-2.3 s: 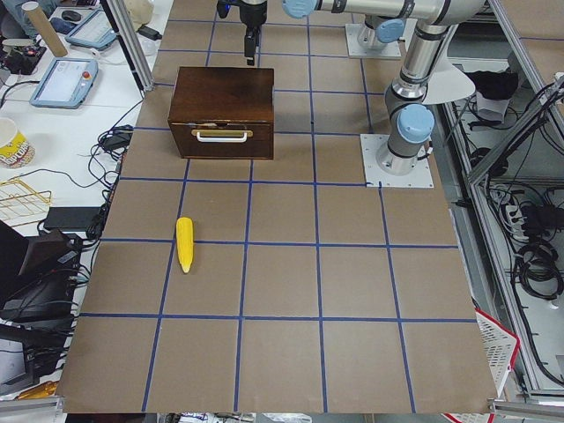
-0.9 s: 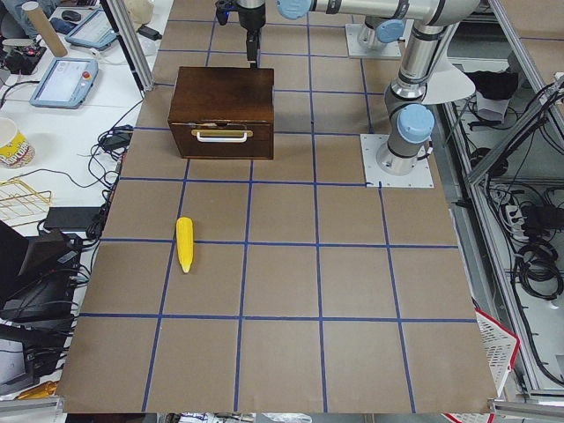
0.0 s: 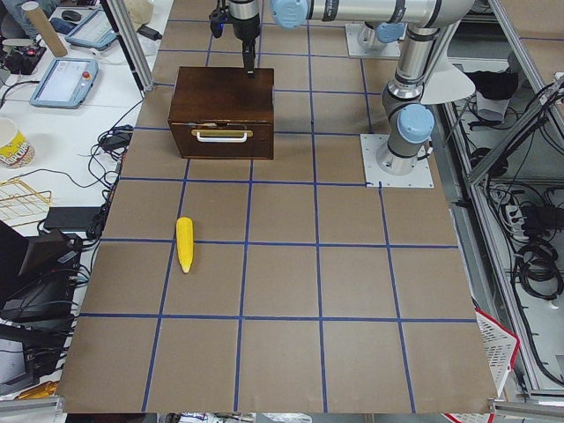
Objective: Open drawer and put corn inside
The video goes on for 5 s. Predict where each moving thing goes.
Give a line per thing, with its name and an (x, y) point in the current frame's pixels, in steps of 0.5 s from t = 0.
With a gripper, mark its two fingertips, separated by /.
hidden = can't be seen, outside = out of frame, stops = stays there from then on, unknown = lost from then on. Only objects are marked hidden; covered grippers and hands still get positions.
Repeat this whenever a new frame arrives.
robot's left gripper: (252, 79)/(252, 60) (237, 111)/(237, 90) (227, 147)/(228, 123) (221, 160)/(223, 136) (219, 162)/(221, 137) (219, 162)/(221, 138) (219, 161)/(221, 137) (221, 163)/(222, 139) stops

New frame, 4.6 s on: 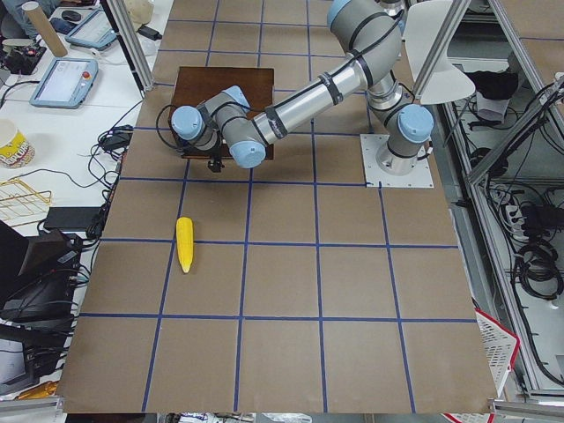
wooden drawer with white handle: (222, 134) (222, 134) (222, 135) (221, 137) (221, 139) (221, 142) (221, 146) (220, 149) stops
robot's left gripper: (222, 166)/(224, 142) (222, 166)/(223, 142) (222, 169)/(223, 145) (221, 174)/(223, 150) (220, 178)/(221, 154) (220, 183)/(221, 159) (221, 189)/(221, 164) (221, 195)/(221, 170) stops

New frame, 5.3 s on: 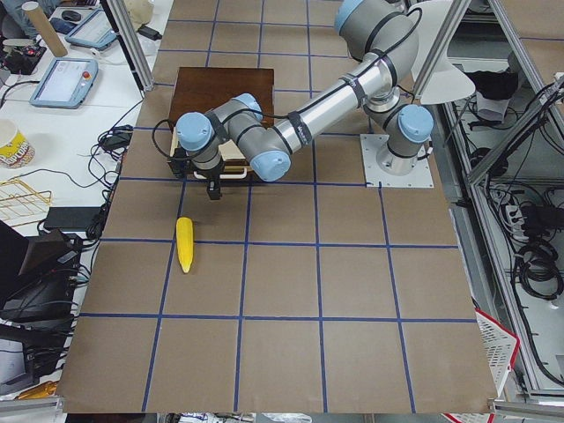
yellow corn cob: (185, 244) (185, 244) (185, 244) (185, 244) (185, 244) (185, 244) (185, 244) (186, 245) (185, 240) (185, 220) (191, 191)
robot's left gripper: (219, 195)/(220, 169) (200, 204)/(211, 180) (186, 216)/(207, 196) (170, 231)/(197, 221) (169, 238)/(196, 234) (171, 239)/(198, 236) (176, 239)/(201, 237) (181, 240)/(197, 239) (181, 238)/(192, 237) (174, 221)/(186, 219) (185, 187)/(193, 182)

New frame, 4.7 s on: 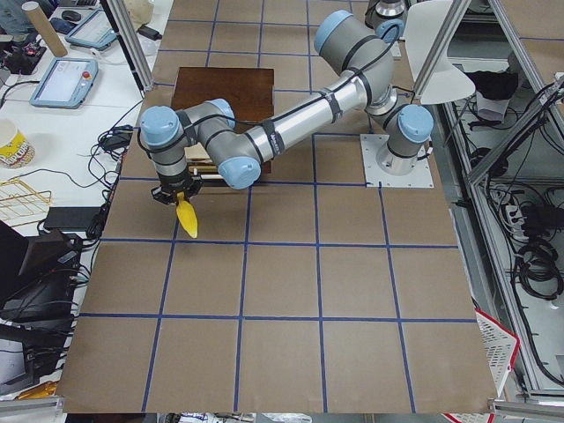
yellow corn cob: (185, 211) (196, 174) (206, 142) (215, 139) (224, 137) (224, 141) (223, 145) (223, 150) (223, 156) stops
robot's left gripper: (179, 207)/(187, 204) (190, 168)/(196, 163) (201, 146)/(203, 139) (216, 137)/(216, 130) (222, 142)/(221, 136) (219, 149)/(220, 143) (219, 152)/(220, 146) (219, 154)/(220, 142) (218, 152)/(220, 131) (221, 125)/(224, 105) (236, 82)/(239, 63)

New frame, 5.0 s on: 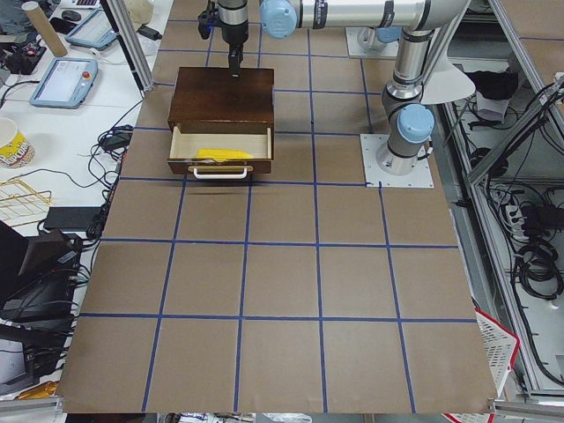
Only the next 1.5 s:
robot's left gripper: (237, 82)/(240, 63) (253, 71)/(256, 54) (259, 72)/(262, 54) (260, 72)/(264, 55)

